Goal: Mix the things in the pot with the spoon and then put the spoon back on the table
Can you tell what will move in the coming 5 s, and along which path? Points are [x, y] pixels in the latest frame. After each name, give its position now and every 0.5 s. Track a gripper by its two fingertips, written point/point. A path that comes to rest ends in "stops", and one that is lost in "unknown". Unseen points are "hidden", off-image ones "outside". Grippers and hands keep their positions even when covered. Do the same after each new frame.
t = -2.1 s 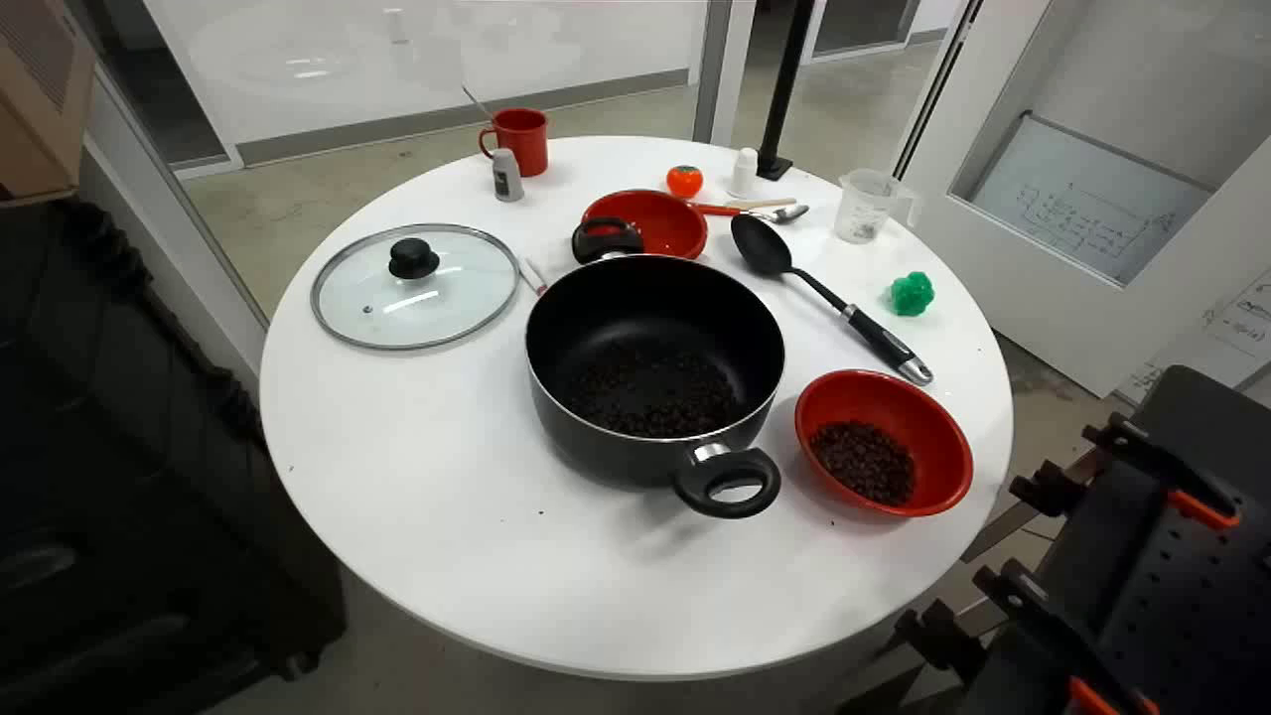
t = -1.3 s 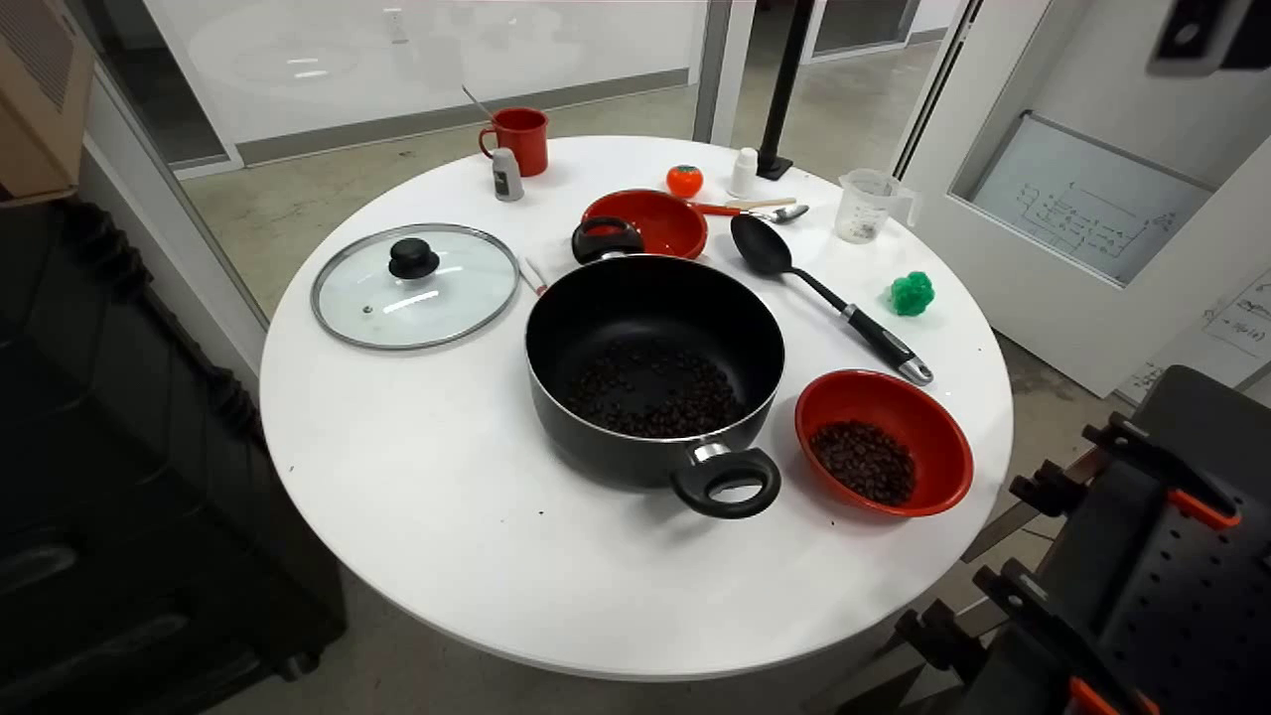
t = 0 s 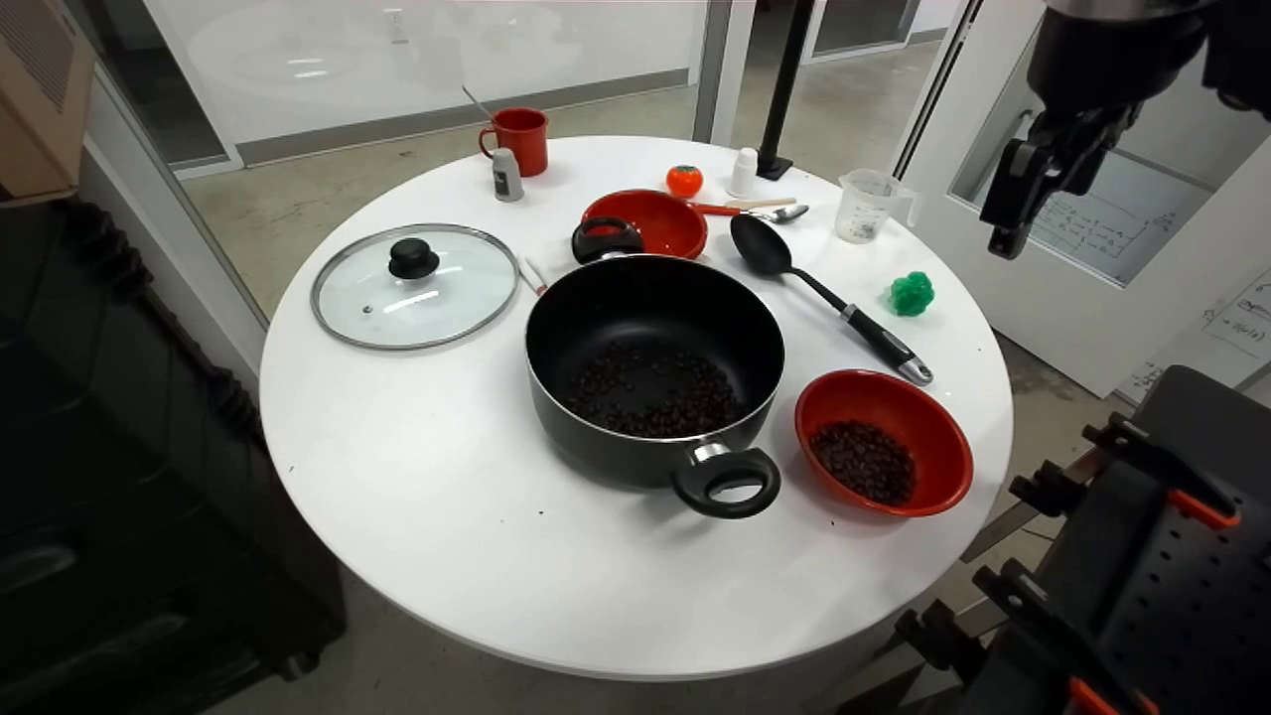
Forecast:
gripper: [1064, 190]/[1001, 250] [1042, 242]/[985, 283] [1018, 263]/[967, 304] [1006, 271]/[960, 317] [963, 293]/[914, 332] [950, 294]/[904, 333] [928, 311]/[894, 354] [923, 308]/[896, 353] [930, 330]/[899, 374] [935, 359]/[893, 392] [934, 348]/[889, 376]

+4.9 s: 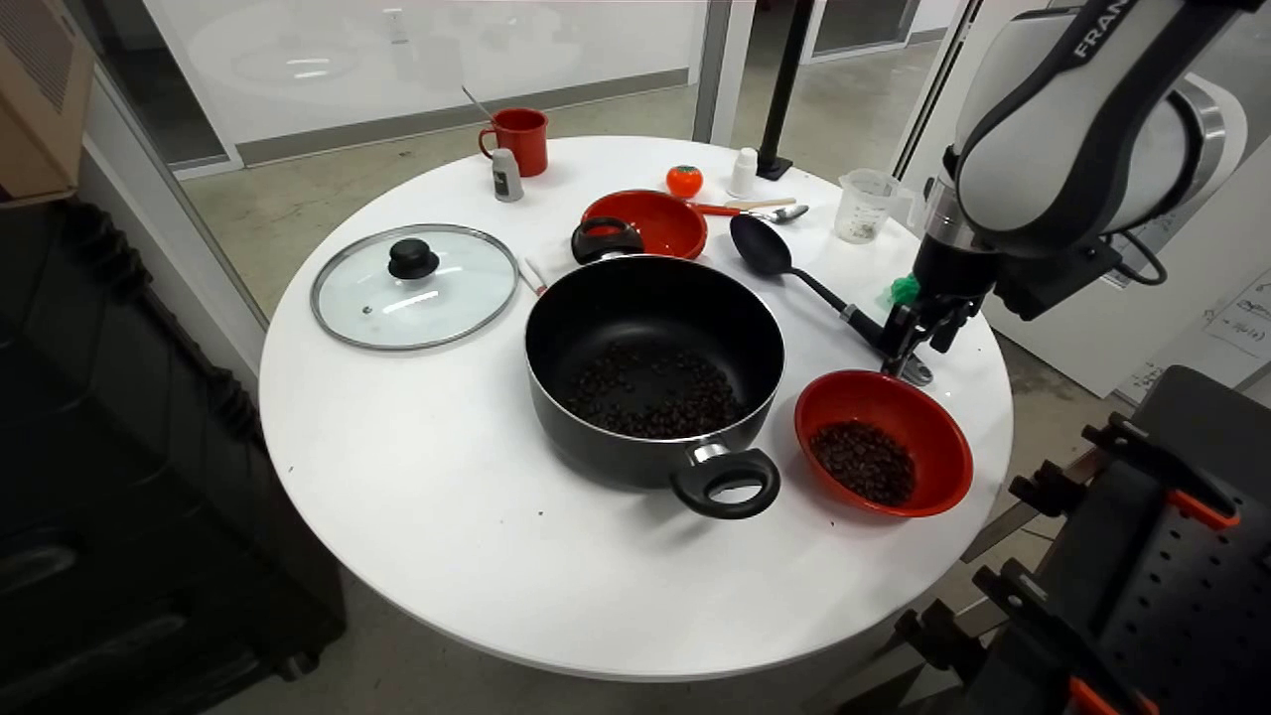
black serving spoon: [830, 298] [830, 298] [830, 298] [830, 298] [830, 298] [829, 298] [833, 286] [839, 240] [836, 200] [835, 184] [834, 167]
gripper: [935, 350]/[890, 378] [919, 350]/[884, 375] [916, 360]/[890, 381] [912, 360]/[893, 376] [915, 356]/[891, 377] [910, 357]/[896, 369] [919, 353]/[904, 364] [921, 309]/[903, 317] [928, 244]/[912, 254] [972, 123]/[961, 139] [988, 128]/[990, 150]

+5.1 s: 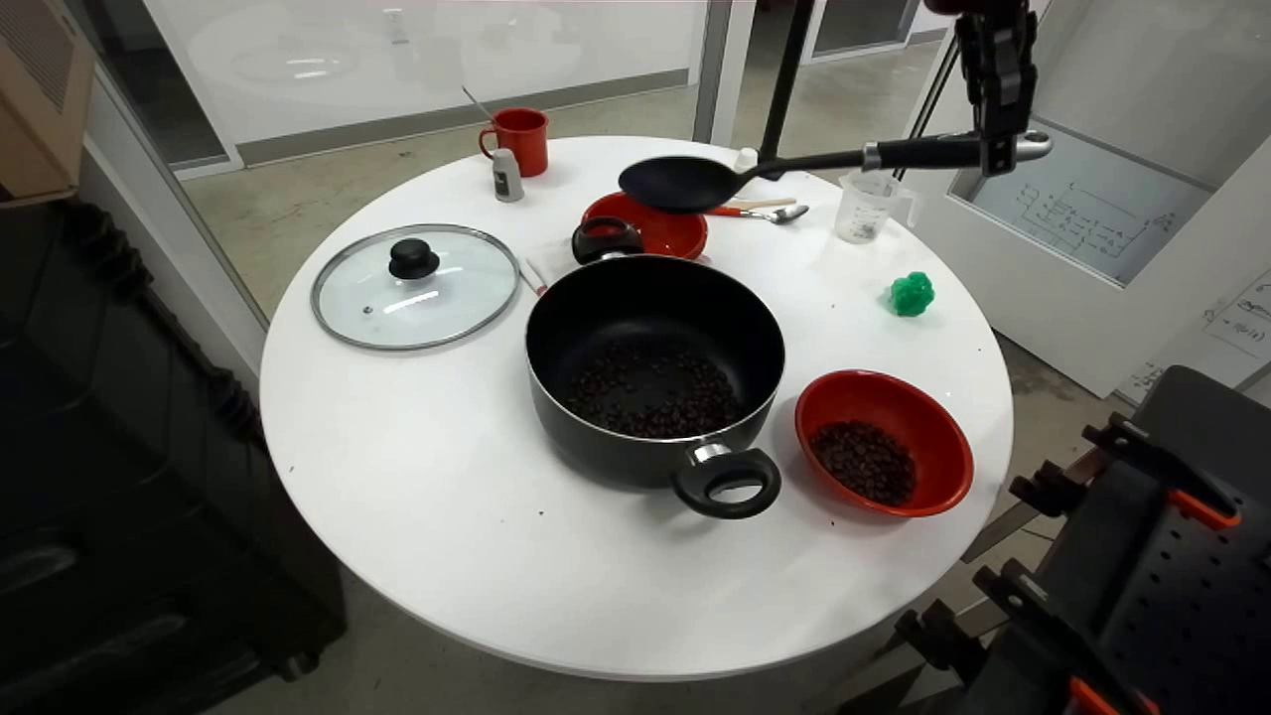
black serving spoon: [834, 163] [837, 270] [842, 353] [837, 363] [836, 370] [825, 368] [809, 359] [793, 350] [786, 363] [779, 378] [770, 384]
gripper: [989, 144]/[995, 168] [990, 225]/[1009, 253] [982, 283]/[1000, 315] [983, 297]/[997, 334] [997, 321]/[1011, 362] [960, 337]/[970, 379] [928, 320]/[932, 360] [939, 304]/[941, 345] [975, 312]/[981, 354] [951, 343]/[961, 387] [910, 342]/[919, 385]

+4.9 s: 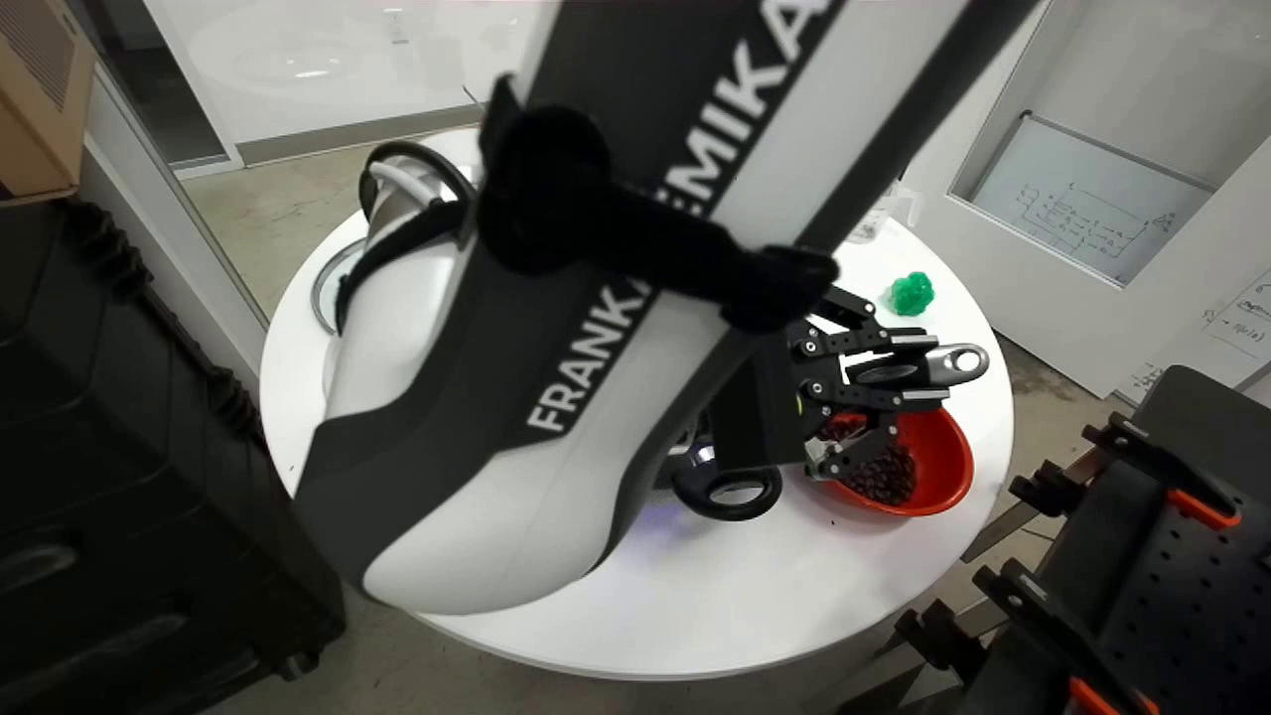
black serving spoon: [775, 389] [759, 370] [743, 350] [767, 365] [798, 385] [825, 403] [806, 405] [796, 385] [818, 354] [857, 327] [872, 324]
gripper: [926, 343]/[936, 387] [869, 339]/[875, 380] [873, 307]/[874, 346] [933, 296]/[933, 333] [980, 361]/[987, 400] [980, 381]/[992, 423] [960, 363]/[970, 405] [950, 325]/[957, 370] [980, 286]/[984, 333] [1030, 259]/[1031, 306] [1065, 232]/[1067, 287]

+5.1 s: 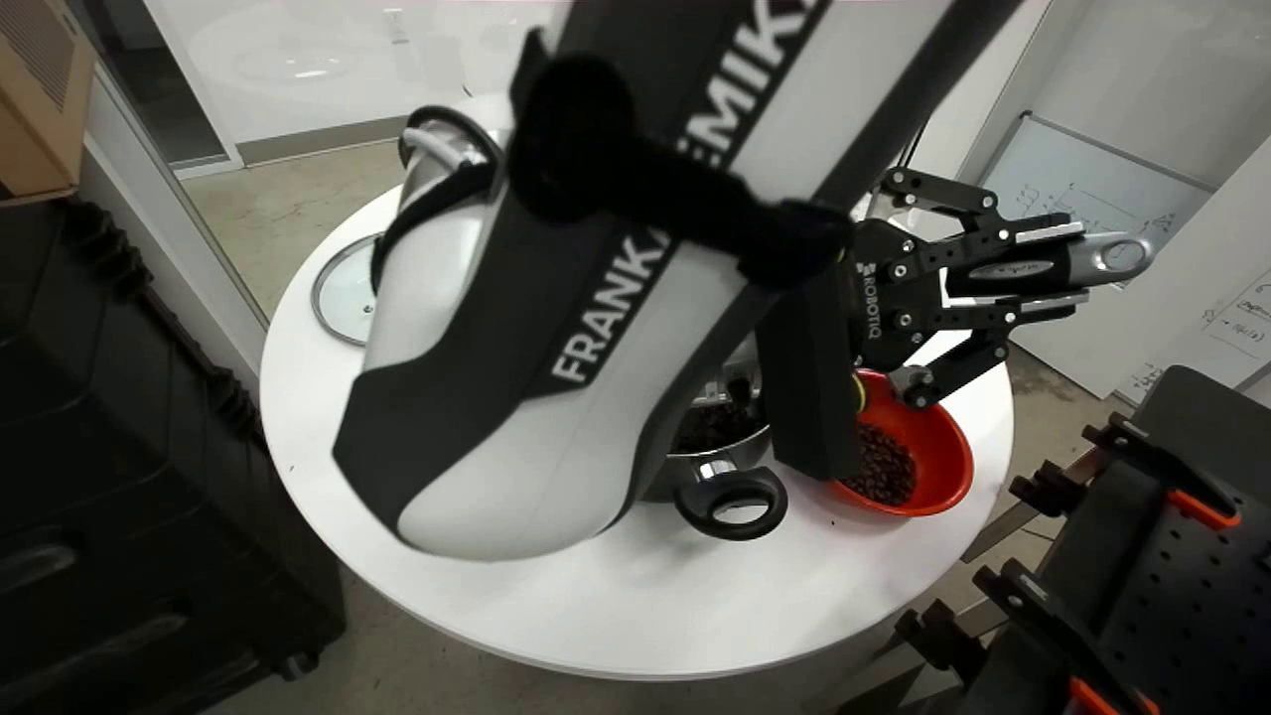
black serving spoon: [874, 324] [884, 328] [884, 298] [862, 314] [834, 350] [802, 380] [776, 395] [766, 399] [778, 358] [807, 320] [854, 327]
gripper: [1068, 229]/[1071, 285] [1094, 211]/[1101, 270] [1090, 158]/[1103, 215] [1062, 182]/[1076, 236] [1006, 263]/[1020, 312] [955, 335]/[966, 379] [924, 367]/[935, 407] [918, 368]/[930, 409] [925, 326]/[930, 367] [956, 273]/[954, 312] [1002, 286]/[1002, 326]

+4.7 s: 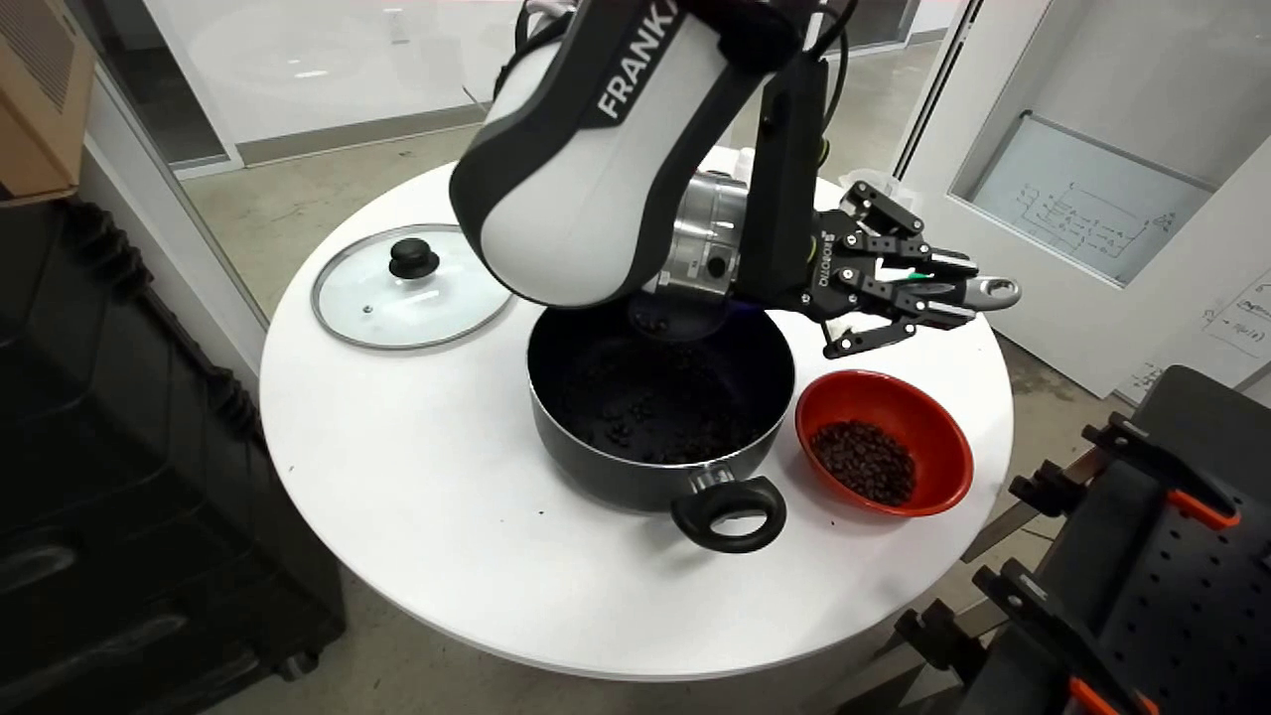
black serving spoon: [820, 310] [870, 336] [906, 377] [864, 365] [822, 352] [785, 338] [819, 310] [853, 283] [867, 280] [851, 315] [835, 351]
gripper: [969, 272]/[967, 311] [1025, 298]/[1027, 338] [1064, 338]/[1074, 381] [1046, 353]/[1058, 398] [987, 351]/[998, 397] [942, 289]/[943, 332] [1002, 221]/[1002, 268] [1067, 151]/[1071, 212] [1099, 162]/[1115, 224] [1080, 201]/[1101, 259] [1017, 275]/[1038, 325]

